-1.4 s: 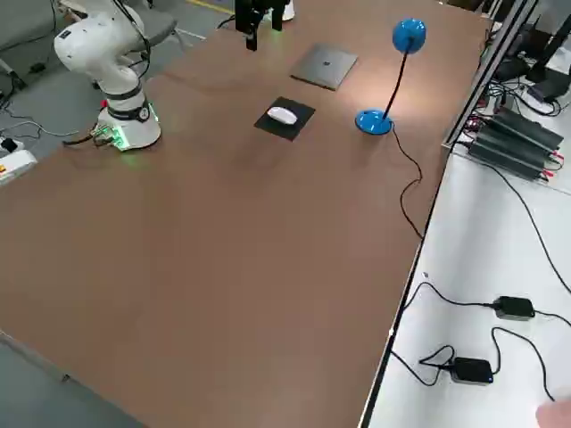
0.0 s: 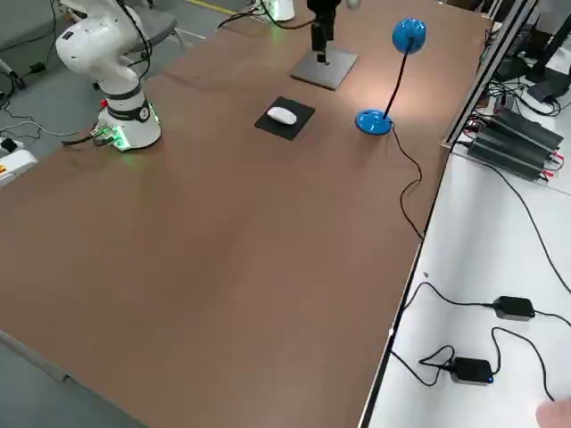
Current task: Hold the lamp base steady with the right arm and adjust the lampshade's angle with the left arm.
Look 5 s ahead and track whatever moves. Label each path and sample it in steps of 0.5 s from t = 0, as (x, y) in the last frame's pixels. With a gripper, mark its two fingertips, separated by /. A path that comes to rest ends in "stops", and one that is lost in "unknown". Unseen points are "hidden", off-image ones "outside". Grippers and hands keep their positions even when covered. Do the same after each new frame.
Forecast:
left gripper: (322, 62)/(328, 40) (346, 80)/(352, 56) (369, 97)/(376, 72) (384, 109)/(390, 85) (384, 115)/(390, 91) (385, 121)/(391, 97) (385, 120)/(390, 101) (385, 119)/(389, 106) (385, 118)/(388, 110) stops

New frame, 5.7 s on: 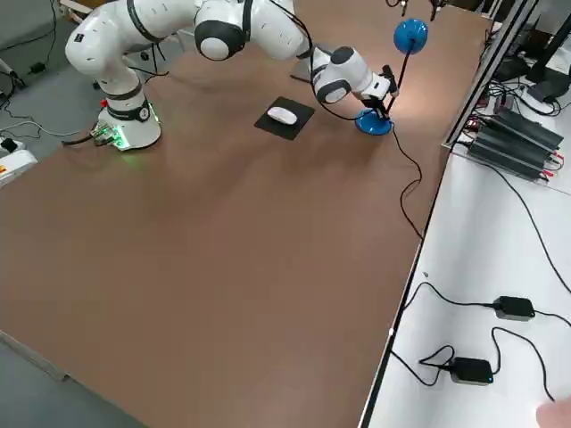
right gripper: (403, 16)/(432, 21) (402, 22)/(430, 26) (401, 28)/(429, 32) (401, 32)/(429, 37) (401, 35)/(429, 40) (402, 37)/(428, 43) (402, 39)/(426, 45) (405, 38)/(425, 46) (407, 39)/(424, 46) stops

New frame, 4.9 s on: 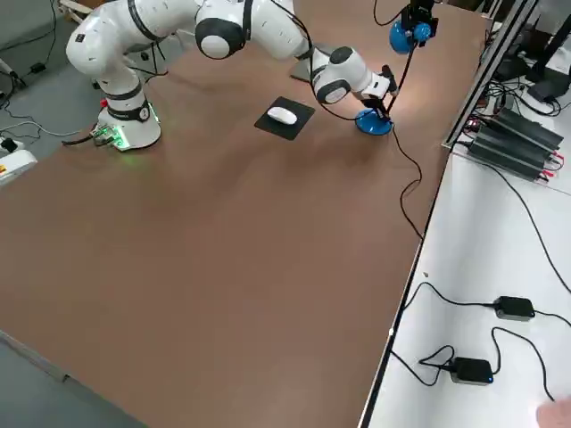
right gripper: (410, 39)/(422, 46) (411, 39)/(421, 47) (411, 39)/(420, 47) (412, 39)/(421, 47) (414, 38)/(421, 47) (414, 38)/(421, 48) (415, 37)/(421, 50) (412, 33)/(421, 42) (408, 29)/(421, 33) (406, 25)/(421, 27) outside

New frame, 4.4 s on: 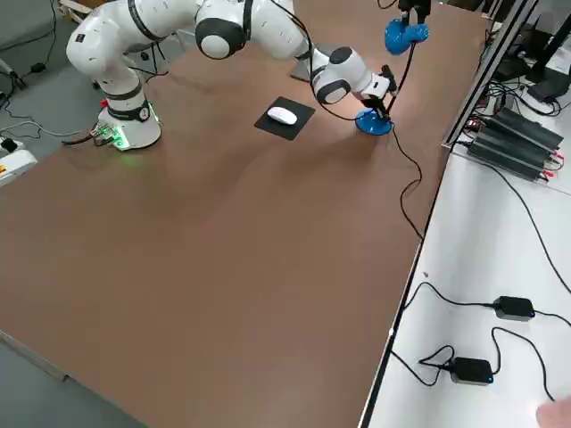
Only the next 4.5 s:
left gripper: (385, 118)/(388, 111) (385, 119)/(389, 109) (386, 120)/(389, 107) (387, 121)/(390, 104) (389, 123)/(393, 99) (385, 121)/(389, 95) (375, 114)/(379, 88) (344, 88)/(347, 66) (301, 71)/(313, 50) (252, 59)/(277, 38)

